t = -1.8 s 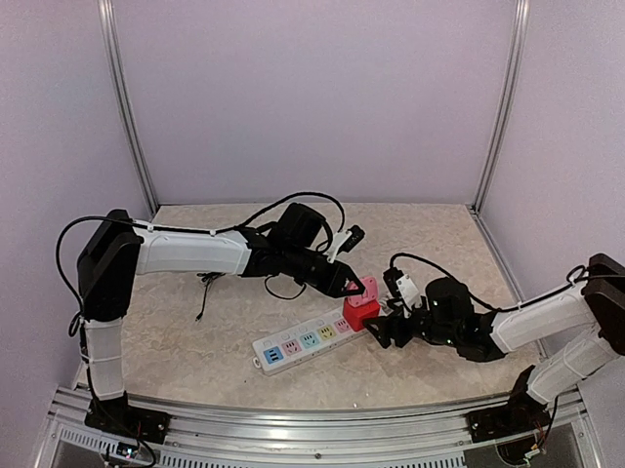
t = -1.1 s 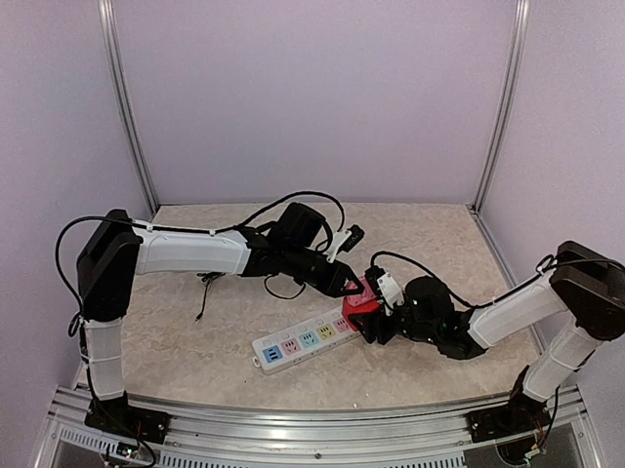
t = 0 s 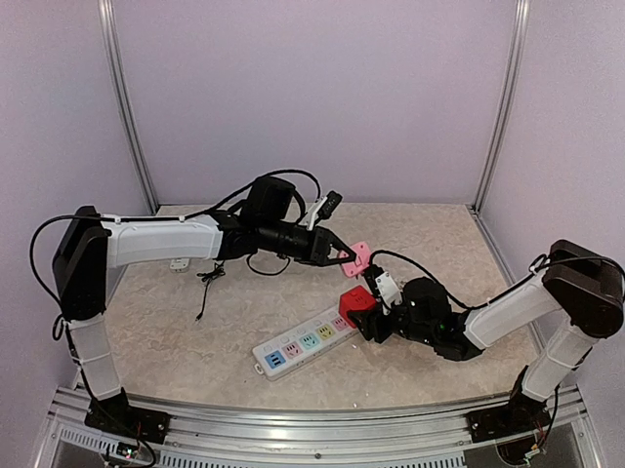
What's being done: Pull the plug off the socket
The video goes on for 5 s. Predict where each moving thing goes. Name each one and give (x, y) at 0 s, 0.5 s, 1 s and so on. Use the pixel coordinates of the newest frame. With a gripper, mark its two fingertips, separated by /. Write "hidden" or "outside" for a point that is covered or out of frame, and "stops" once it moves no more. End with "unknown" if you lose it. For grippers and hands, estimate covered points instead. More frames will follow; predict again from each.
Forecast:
pink plug adapter: (355, 259) (328, 252) (321, 252) (323, 267) (325, 282) (326, 291) (328, 275) (328, 240) (325, 232) stops
robot's left gripper: (350, 258)/(354, 257) (323, 250)/(327, 250) (316, 249)/(318, 251) (315, 281)/(315, 285) (323, 285)/(322, 290) (323, 288)/(322, 293) (282, 247)/(291, 273) (273, 228)/(290, 256) (301, 228)/(317, 262) (312, 225)/(324, 264) (316, 229)/(326, 269)
robot's right gripper: (349, 313)/(368, 299) (346, 305)/(370, 287) (344, 282)/(358, 260) (345, 290)/(347, 273) (341, 295)/(342, 285) (338, 294)/(338, 290) (345, 274)/(345, 270) (344, 240)/(343, 238) (343, 233)/(340, 231) stops

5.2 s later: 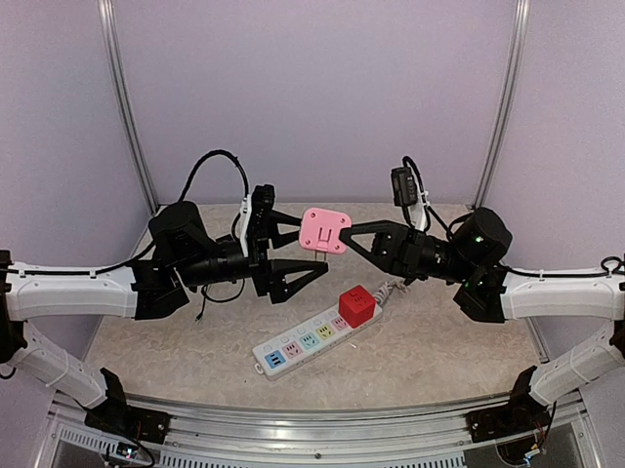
pink plug adapter: (325, 231) (324, 232) (323, 232) (322, 237) (321, 244) (320, 249) (319, 256) (283, 239) (191, 227) (143, 243) (150, 267)
robot's left gripper: (315, 226)/(326, 266) (315, 218)/(325, 250) (314, 220)/(318, 236) (319, 209)/(324, 218) (308, 201)/(316, 221) (318, 223)/(321, 238) (315, 232)/(315, 239) (297, 225)/(297, 228) (177, 212)/(180, 210) (115, 258)/(116, 253) (137, 267)/(137, 263)
robot's right gripper: (341, 234)/(339, 233) (337, 242)/(335, 241) (337, 239)/(335, 238) (338, 235)/(337, 234) (335, 248)/(333, 246) (334, 253)/(333, 251) (335, 258)/(335, 256) (337, 256)/(340, 244) (345, 245)/(353, 234) (344, 250)/(352, 239) (344, 252)/(351, 241)

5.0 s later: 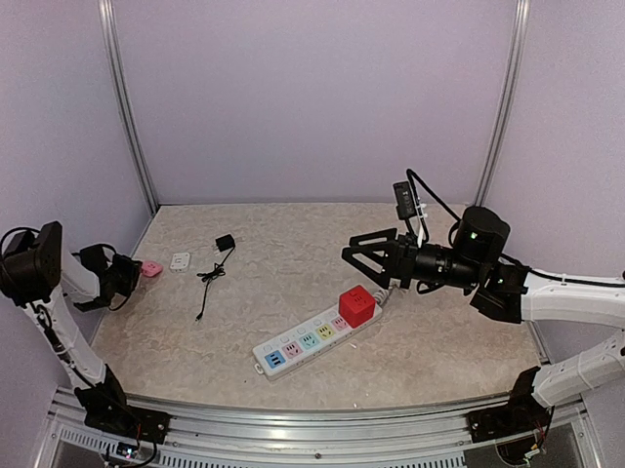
red cube adapter: (356, 306) (356, 306) (356, 306) (356, 306) (356, 306) (356, 306) (357, 305) (352, 296) (339, 258) (338, 238) (341, 238)
white power strip: (317, 338) (317, 338) (317, 338) (317, 338) (317, 338) (317, 338) (318, 337) (315, 329) (310, 299) (314, 284) (319, 284)
robot's left gripper: (138, 268)/(139, 263) (146, 259)/(147, 253) (146, 268)/(153, 245) (172, 211)/(199, 197) (264, 228)/(289, 243) (333, 266)/(355, 292) (350, 292)/(368, 316) (350, 292)/(364, 311) (323, 244)/(344, 256) (323, 230)/(345, 240) (331, 231)/(355, 242)
robot's right gripper: (344, 252)/(351, 241) (345, 252)/(352, 241) (346, 256)/(354, 246) (361, 248)/(373, 242) (392, 244)/(407, 244) (403, 252)/(419, 255) (405, 258)/(421, 261) (403, 262)/(420, 265) (396, 275)/(409, 279) (351, 272)/(367, 275) (332, 267)/(344, 270)

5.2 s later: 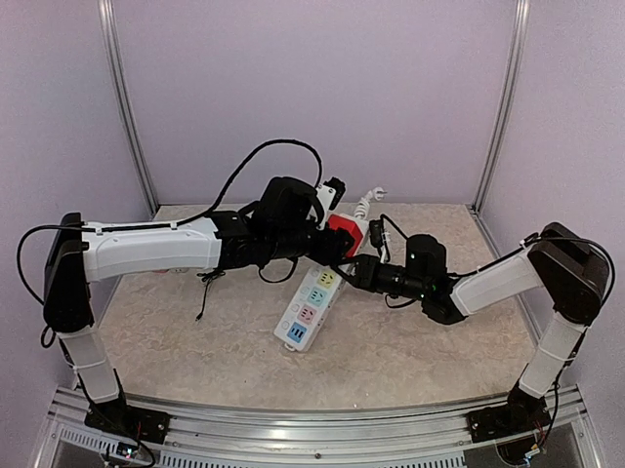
red cube adapter: (342, 237) (342, 231) (337, 232) (340, 215) (334, 197) (325, 193) (321, 195) (315, 198) (305, 197) (283, 204) (244, 225)
white power strip: (321, 284) (325, 275) (321, 275) (329, 285) (332, 286) (348, 282) (382, 259) (396, 246) (402, 246) (404, 251) (405, 252)
robot's left gripper: (329, 231)/(353, 242) (328, 226)/(353, 237) (323, 224)/(348, 237) (324, 216)/(349, 229) (320, 192)/(347, 204) (307, 189)/(334, 198) (305, 191)/(332, 201) (297, 193)/(323, 202) (293, 195)/(319, 203) (269, 193)/(294, 195) (236, 216)/(257, 212)
robot's right gripper: (333, 265)/(340, 267) (335, 259)/(339, 261) (332, 258)/(337, 259) (338, 267)/(343, 269) (343, 269)/(348, 273) (361, 266)/(365, 272) (400, 240)/(403, 247) (417, 227)/(420, 234) (419, 237)/(427, 251) (422, 235)/(439, 257) (414, 240)/(437, 256)

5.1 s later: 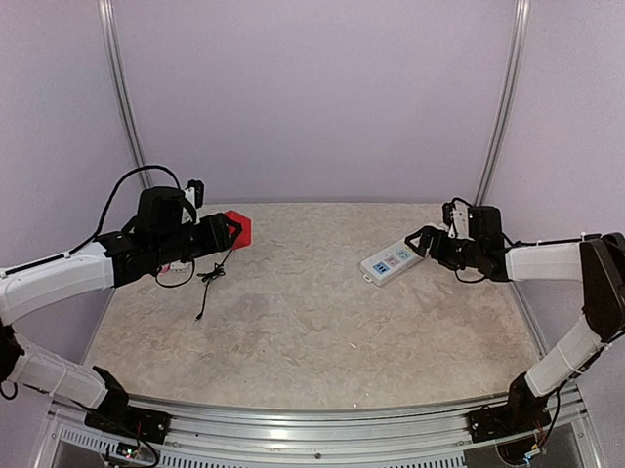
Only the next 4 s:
red cube adapter: (233, 230) (203, 280) (179, 293) (182, 301) (181, 305) (168, 312) stops
robot's left gripper: (220, 234)/(240, 227) (192, 286)/(206, 273) (170, 302)/(180, 284) (173, 309)/(181, 290) (163, 316)/(175, 290) (149, 309)/(165, 283) (158, 243)/(185, 222) (236, 261)/(272, 264) (242, 292)/(277, 296)
robot's right gripper: (407, 240)/(430, 251) (397, 259)/(421, 265) (393, 259)/(414, 265) (392, 265)/(413, 271) (391, 266)/(412, 272) (390, 266)/(410, 273) (389, 260)/(410, 264) (366, 280)/(391, 272) (365, 309)/(391, 298)

